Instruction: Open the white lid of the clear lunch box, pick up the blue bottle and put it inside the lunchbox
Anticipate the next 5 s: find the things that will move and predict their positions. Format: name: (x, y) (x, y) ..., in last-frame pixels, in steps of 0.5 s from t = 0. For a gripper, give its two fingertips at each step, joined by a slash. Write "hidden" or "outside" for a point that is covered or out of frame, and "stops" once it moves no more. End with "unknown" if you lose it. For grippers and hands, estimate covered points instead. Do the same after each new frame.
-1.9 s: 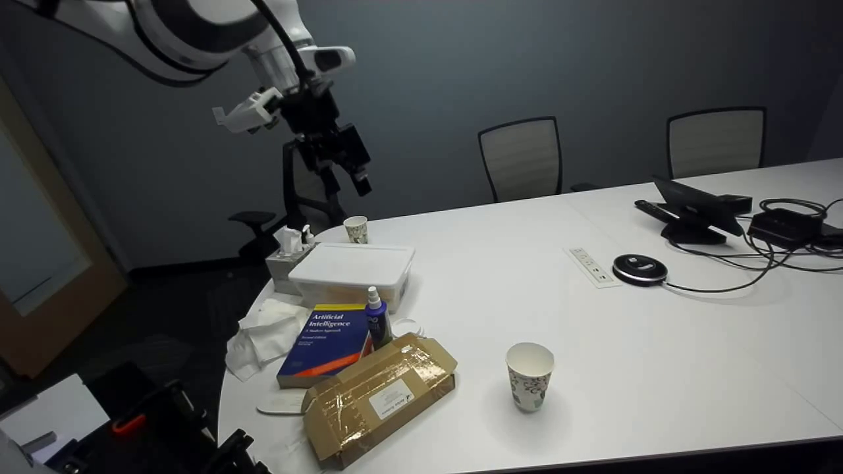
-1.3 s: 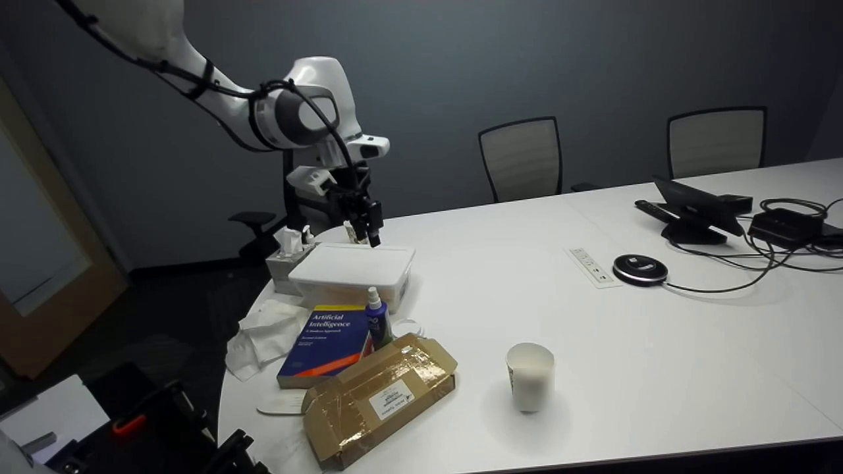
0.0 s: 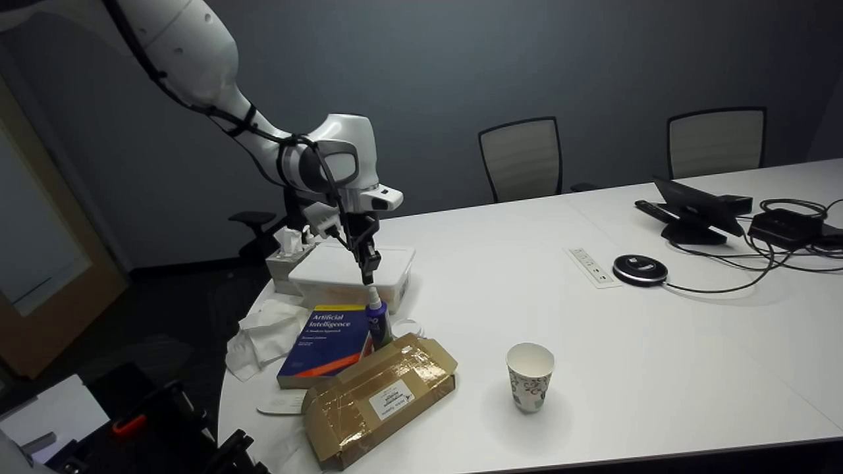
gripper: (369, 283)/(369, 283) (378, 285)/(378, 285) (379, 286)/(379, 286) (377, 288)/(377, 288) (376, 291)/(376, 291) (379, 288)/(379, 288) (387, 265)/(386, 265) (376, 226)/(361, 225) (341, 211)/(312, 212) (344, 211)/(315, 213) (322, 225)/(293, 227)

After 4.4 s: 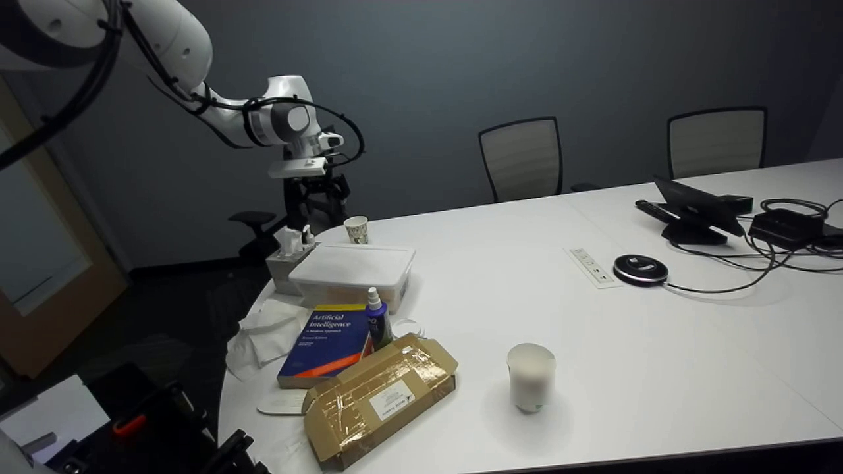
gripper: (343, 211)/(314, 212) (328, 222)/(300, 224) (305, 239)/(277, 241) (306, 255)/(279, 257) (310, 257)/(284, 264) (305, 257)/(281, 267) (313, 259)/(290, 271) (318, 262)/(296, 274) (320, 254)/(298, 267) (324, 251)/(303, 265) (328, 253)/(308, 266)

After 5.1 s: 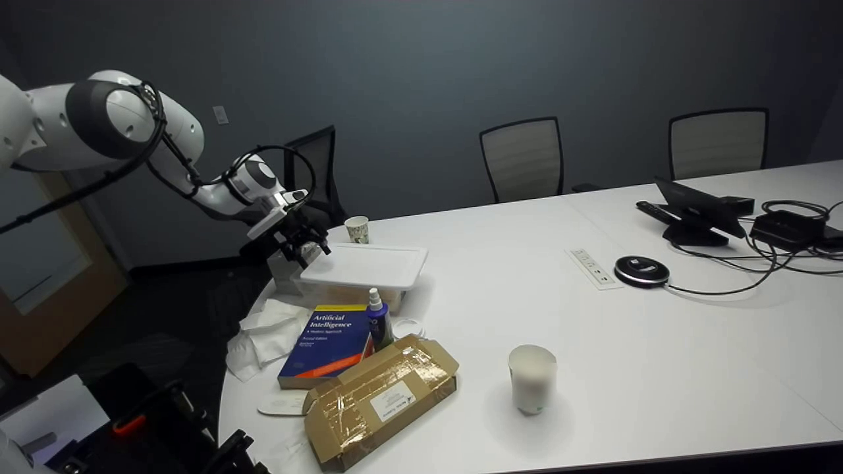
white lunch box lid: (366, 265) (370, 265) (374, 265) (381, 265) stops
gripper: (329, 253)/(308, 266) (331, 259)/(310, 272) (336, 262)/(315, 274) (344, 264)/(323, 277) (348, 266)/(328, 279) (336, 254)/(315, 261) (332, 239)/(313, 241) (338, 259)/(324, 254) (338, 297)/(329, 285) (340, 304)/(331, 288) (359, 298)/(346, 280)

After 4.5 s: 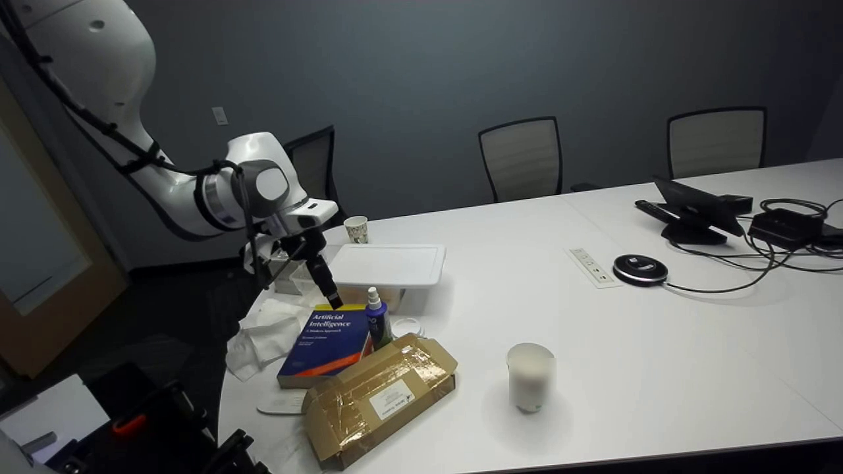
blue spray bottle: (378, 321) (378, 321) (378, 321) (378, 321) (377, 321) (375, 319) (372, 310) (351, 278) (312, 242) (296, 231) (300, 243)
gripper: (339, 305)/(330, 289) (358, 298)/(345, 280) (368, 303)/(353, 284) (379, 303)/(362, 284) (376, 306)/(363, 290) (372, 306)/(367, 300) (368, 300)/(363, 295) (349, 265)/(342, 261) (304, 218)/(295, 217) (292, 214)/(282, 214) (300, 227)/(291, 227)

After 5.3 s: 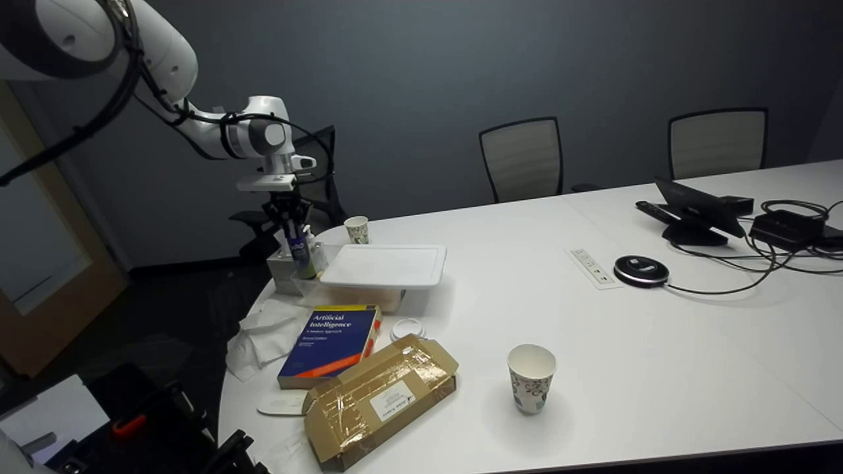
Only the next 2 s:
blue spray bottle: (300, 253) (301, 261) (303, 271) (314, 274) (314, 274)
gripper: (300, 236)/(290, 236) (300, 244)/(291, 244) (302, 254)/(293, 254) (309, 248)/(288, 247) (315, 221)/(287, 222)

